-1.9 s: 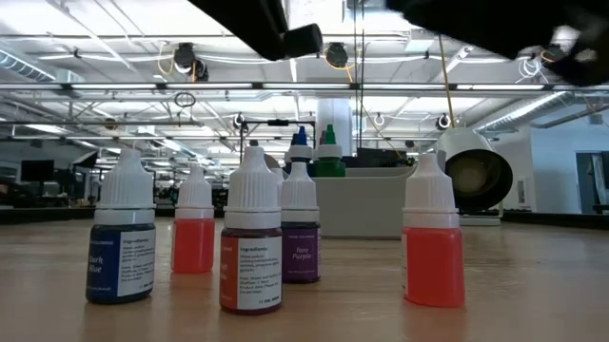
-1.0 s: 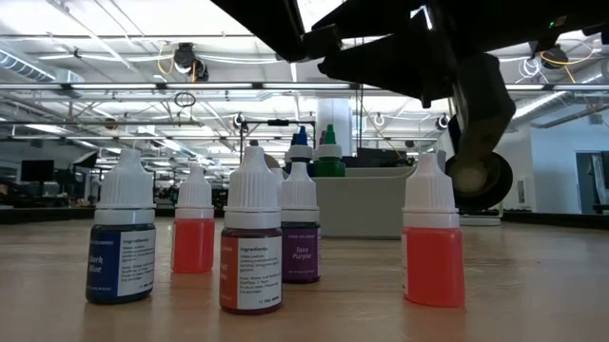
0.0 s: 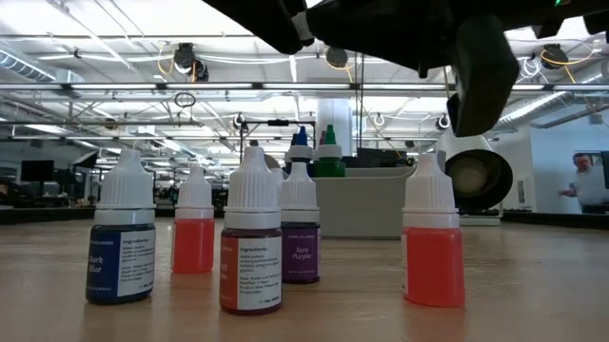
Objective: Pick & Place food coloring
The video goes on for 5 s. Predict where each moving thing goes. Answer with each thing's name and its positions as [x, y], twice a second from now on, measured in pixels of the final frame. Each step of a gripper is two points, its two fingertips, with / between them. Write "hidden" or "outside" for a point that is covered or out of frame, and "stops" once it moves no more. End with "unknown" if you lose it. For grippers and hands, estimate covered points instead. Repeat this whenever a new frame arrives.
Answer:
robot's left gripper: [311, 43]/[296, 53] outside outside outside outside outside outside outside outside outside outside
robot's right gripper: [307, 41]/[308, 30] outside outside outside outside outside outside outside outside outside outside

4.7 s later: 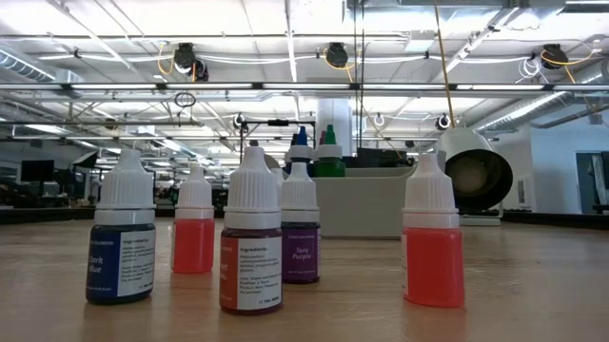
small dark food coloring bottle: hidden hidden [367, 45] [391, 84] [391, 138] [387, 157] hidden hidden hidden hidden hidden
robot's left gripper: outside outside [366, 47]/[367, 46] [380, 112]/[380, 111] [388, 132]/[387, 131] [372, 176]/[371, 176] [376, 190]/[376, 191] [392, 181]/[392, 183] [324, 18]/[316, 3] outside [148, 49]/[146, 48]

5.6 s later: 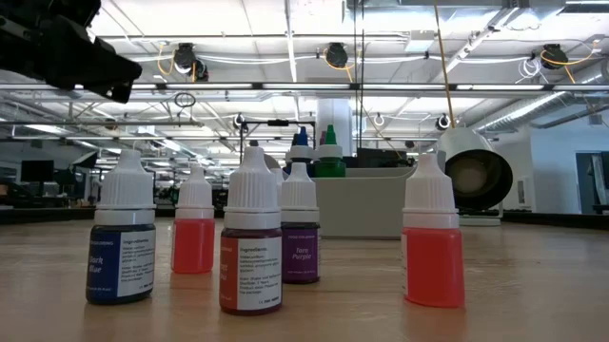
pink-red food coloring bottle: [432, 232] [432, 232] [432, 232] [433, 232] [437, 232] [435, 233] [427, 227] [407, 167] [380, 109] [373, 151] hidden
robot's right gripper: outside [405, 19]/[363, 56] [441, 164]/[386, 169] [412, 176]/[364, 182] [423, 198]/[360, 201] [415, 240]/[374, 235] [401, 230]/[377, 227] [359, 148]/[349, 149] [373, 94]/[374, 93] [365, 159]/[368, 159] [371, 165]/[371, 165]

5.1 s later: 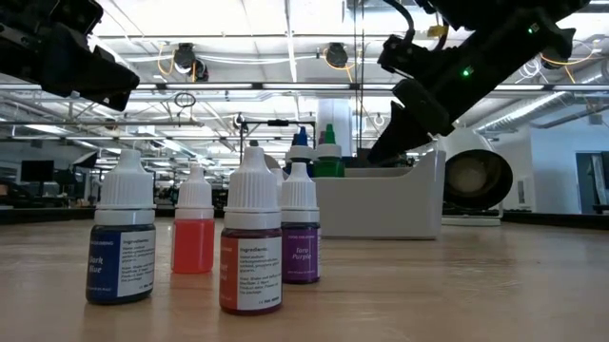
purple food coloring bottle: [300, 224] [300, 224] [300, 224] [300, 224] [300, 224] [303, 224] [311, 223] [320, 192] [353, 72] [359, 87] [370, 140]
robot's right gripper: [369, 163]/[369, 163] [338, 37]/[338, 38] [222, 38]/[218, 49] [294, 147]/[264, 143] [281, 176]/[260, 167] [298, 224]/[275, 211] [296, 229]/[278, 219] [299, 220]/[288, 215] [348, 58]/[342, 61] [356, 76]/[353, 77] [367, 152]/[366, 151]

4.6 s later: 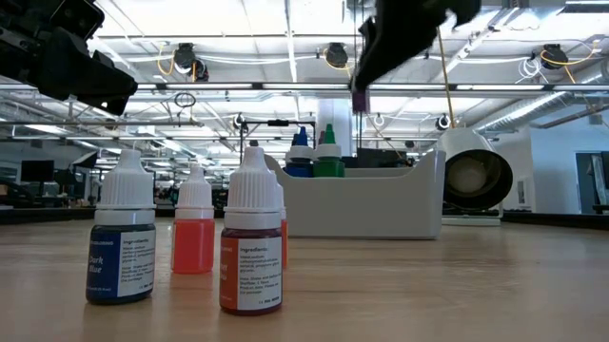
purple food coloring bottle: [361, 90] [372, 152] [364, 148] [377, 145] [383, 161] hidden hidden hidden hidden hidden hidden
light gray organizer bin: [354, 199] [354, 199] [354, 199] [354, 199] [354, 199] [354, 199] [354, 199] [362, 199] [364, 199] [366, 199] [369, 199]
robot's right gripper: [356, 92]/[354, 93] [368, 155]/[366, 154] [359, 148]/[358, 148] [377, 145]/[377, 144] [377, 164]/[378, 163] [387, 180]/[389, 179] [381, 181]/[383, 181] [384, 194]/[385, 193] [377, 192]/[378, 191] [378, 193]/[378, 192] [385, 199]/[386, 198]

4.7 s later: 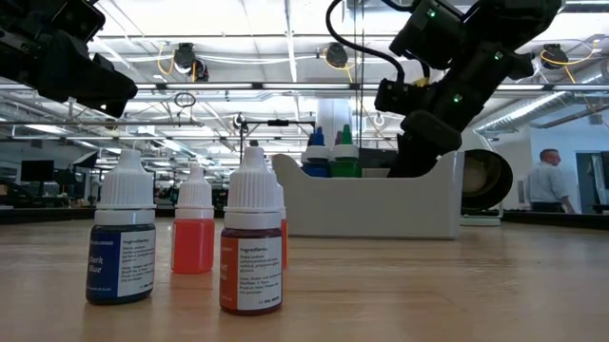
robot's left gripper: [137, 89]/[133, 86] [137, 89]/[133, 86] [137, 89]/[133, 86] [136, 94]/[131, 92] [134, 99]/[130, 97] [133, 106]/[128, 104] [143, 104]/[140, 103] [145, 110]/[142, 108] [147, 121]/[143, 117] [235, 70]/[230, 66] [300, 80]/[287, 60]
robot's right gripper: [385, 198]/[386, 198] [384, 198]/[385, 197] [383, 195]/[384, 194] [387, 50]/[386, 54] [447, 19]/[447, 19] [492, 38]/[492, 38] [482, 62]/[482, 62] [476, 57]/[476, 57] [477, 65]/[477, 65] [480, 71]/[480, 71] [479, 66]/[479, 66]

